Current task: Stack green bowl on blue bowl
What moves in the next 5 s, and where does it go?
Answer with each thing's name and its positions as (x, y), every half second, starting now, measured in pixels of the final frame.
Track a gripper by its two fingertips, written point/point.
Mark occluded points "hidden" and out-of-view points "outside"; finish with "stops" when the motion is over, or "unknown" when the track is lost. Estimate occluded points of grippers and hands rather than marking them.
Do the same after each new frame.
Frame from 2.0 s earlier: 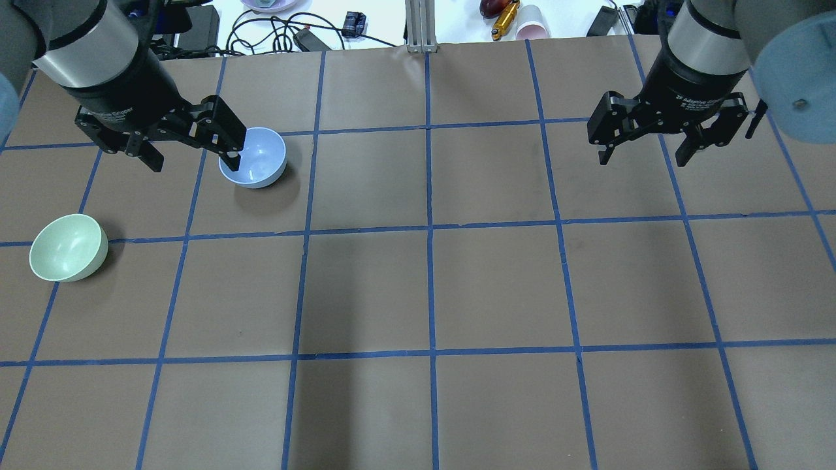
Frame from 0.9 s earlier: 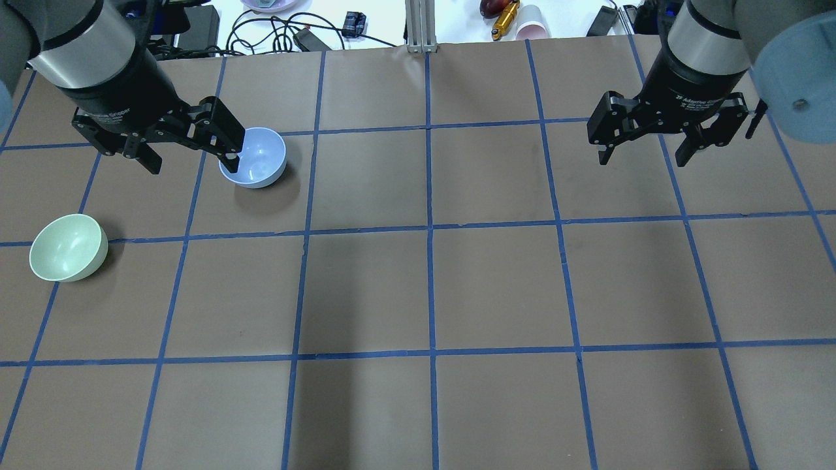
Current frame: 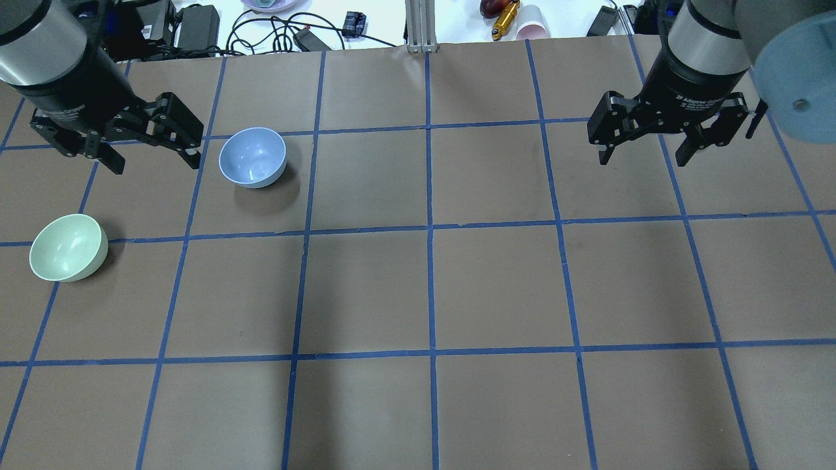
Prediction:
robot's left gripper: (125, 169)/(195, 163) (40, 194)/(102, 187) outside/(47, 227) outside/(27, 245) outside/(42, 255) (23, 258)/(62, 257) (30, 259)/(69, 258) (36, 261)/(72, 260) (45, 261)/(75, 260) (59, 260)/(64, 260) (54, 256)/(54, 256)

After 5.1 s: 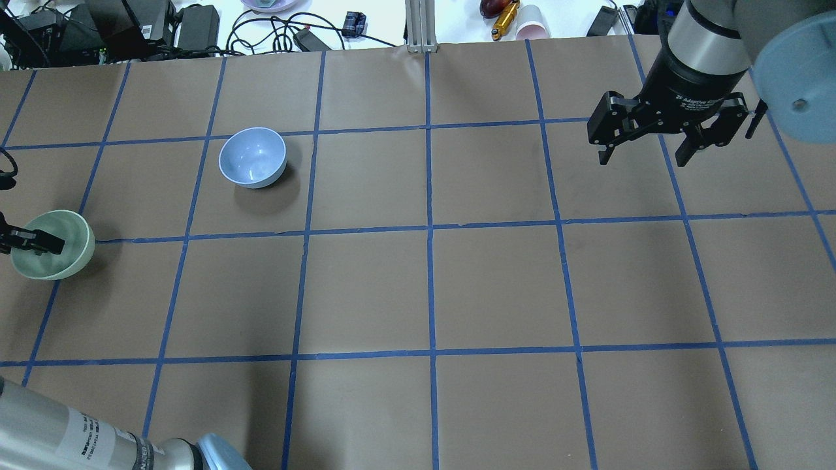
green bowl: (52, 244) (36, 229) (28, 210) (62, 180) (151, 148) (215, 126) (227, 126) (236, 131) (245, 135) (247, 143) (243, 149)
robot's left gripper: (51, 255)/(51, 255) (34, 240)/(34, 240) (39, 212)/(39, 212) (95, 181)/(95, 181) (165, 159)/(165, 159) (213, 146)/(213, 146) (232, 150)/(232, 150) (238, 153)/(238, 153) (234, 152)/(234, 152) (230, 157)/(231, 157) (212, 153)/(238, 147)

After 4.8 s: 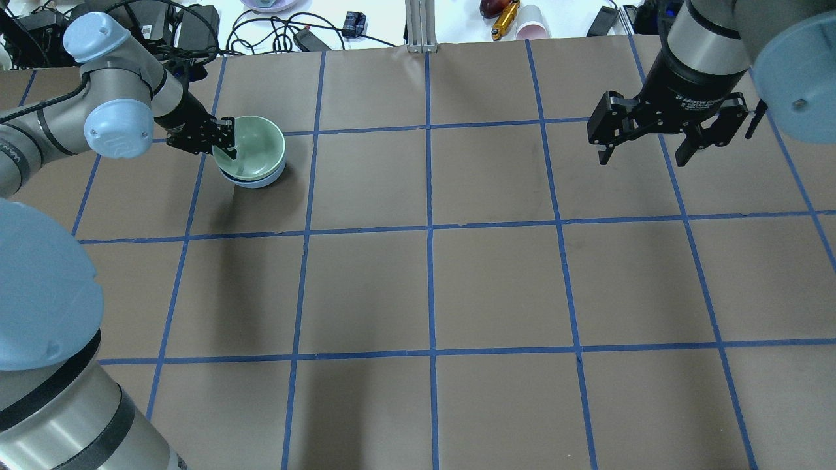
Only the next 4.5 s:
green bowl: (249, 148) (236, 152) (228, 153) stops
blue bowl: (252, 157) (237, 157) stops
robot's left gripper: (221, 156)/(235, 153) (199, 147)/(237, 138) (193, 141)/(235, 131) (183, 132)/(234, 124) (189, 131)/(250, 122) (172, 142)/(240, 133) (170, 155)/(239, 146) (168, 157)/(237, 148) stops

